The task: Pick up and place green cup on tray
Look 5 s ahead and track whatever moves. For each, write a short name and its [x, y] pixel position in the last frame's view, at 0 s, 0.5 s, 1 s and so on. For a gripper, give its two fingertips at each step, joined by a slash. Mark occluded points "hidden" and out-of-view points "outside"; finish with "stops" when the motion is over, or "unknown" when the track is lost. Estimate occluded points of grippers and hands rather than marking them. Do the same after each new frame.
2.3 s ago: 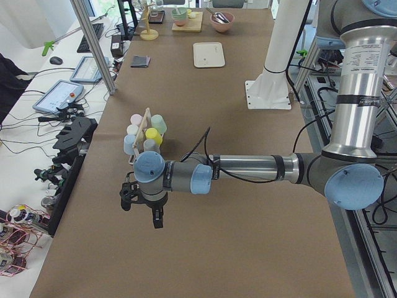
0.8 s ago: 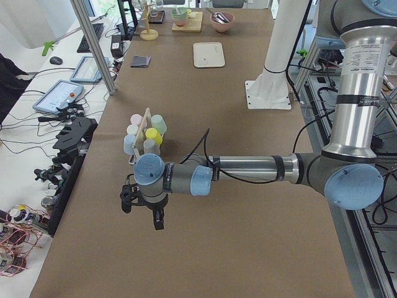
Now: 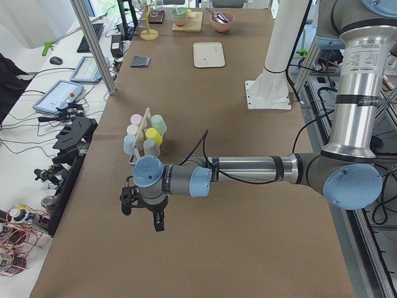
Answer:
cream rectangular tray: [208, 55] [208, 55] [208, 55] [208, 55] [208, 55] [208, 55] [208, 55] [208, 55] [205, 56] [202, 59] [199, 62]
robot's left gripper: [161, 225]/[160, 202] [156, 195]/[153, 175] [164, 158]/[160, 141] [170, 128]/[171, 112] [179, 103]/[185, 90] [176, 103]/[190, 98] [171, 100]/[186, 106] [165, 98]/[176, 112] [166, 108]/[174, 122] [168, 113]/[174, 125] [166, 115]/[171, 126]
robot's right gripper: [201, 3]/outside [200, 4]/[200, 1] [199, 10]/[201, 7] [200, 20]/[202, 17] [203, 31]/[204, 28] [206, 40]/[207, 37] [207, 45]/[207, 42] [207, 46]/[207, 44] stops

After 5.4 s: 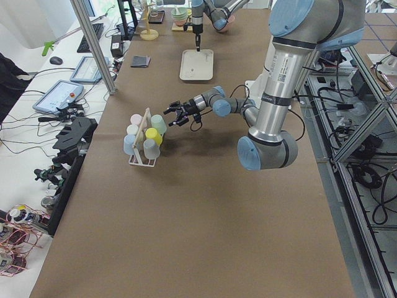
pale green cup: [159, 124] [159, 124] [159, 124] [159, 124] [159, 124] [158, 124] [158, 124] [156, 121] [154, 115] [155, 107] [157, 98]
cream rectangular tray: [197, 65] [194, 75] [190, 86] [189, 89] [188, 91] [189, 92] [190, 92] [190, 94] stops
robot's left gripper: [163, 114]/[168, 125] [160, 120]/[164, 131] [158, 121]/[162, 131] [157, 119]/[161, 129] [155, 119]/[160, 129] [154, 120]/[158, 130] [152, 122]/[156, 129] [149, 120]/[153, 128] [149, 112]/[152, 121] [151, 106]/[152, 116] [152, 87]/[153, 99]
robot's right gripper: [198, 52]/[198, 52] [193, 64]/[193, 64] [193, 72]/[193, 72] [190, 75]/[190, 75] [190, 76]/[190, 75] [192, 76]/[192, 76] [192, 77]/[192, 76] [192, 77]/[192, 76] [187, 72]/[188, 67] [177, 53]/[179, 46] [180, 27]/[181, 20]

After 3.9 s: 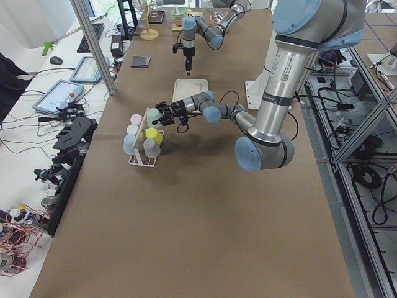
pale green cup: [154, 117] [154, 109] [156, 101] [162, 92] [168, 83] [174, 75] [180, 78] [185, 81] [186, 82] [187, 83] [190, 85]
robot's left gripper: [148, 115]/[152, 123] [150, 109]/[153, 118] [151, 93]/[152, 104] [155, 80]/[157, 93] [164, 78]/[172, 83] [170, 76]/[179, 75] [180, 78]/[189, 74] [183, 84]/[192, 80] stops
robot's right gripper: [189, 76]/[190, 71] [179, 60]/[181, 54] [177, 33]/[179, 27] [189, 13]/[191, 7] [202, 6]/outside [205, 4]/outside stops

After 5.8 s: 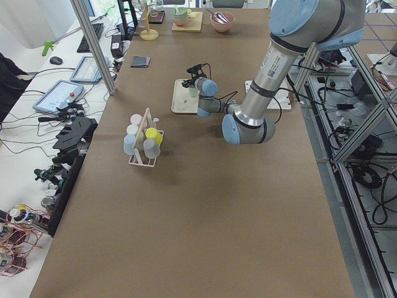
robot's left gripper: [184, 81]/[197, 75] [184, 61]/[197, 56] [165, 49]/[176, 45] [130, 81]/[141, 75] [123, 133]/[129, 118] [150, 190]/[150, 171] [164, 218]/[162, 196] [163, 221]/[163, 198] stops

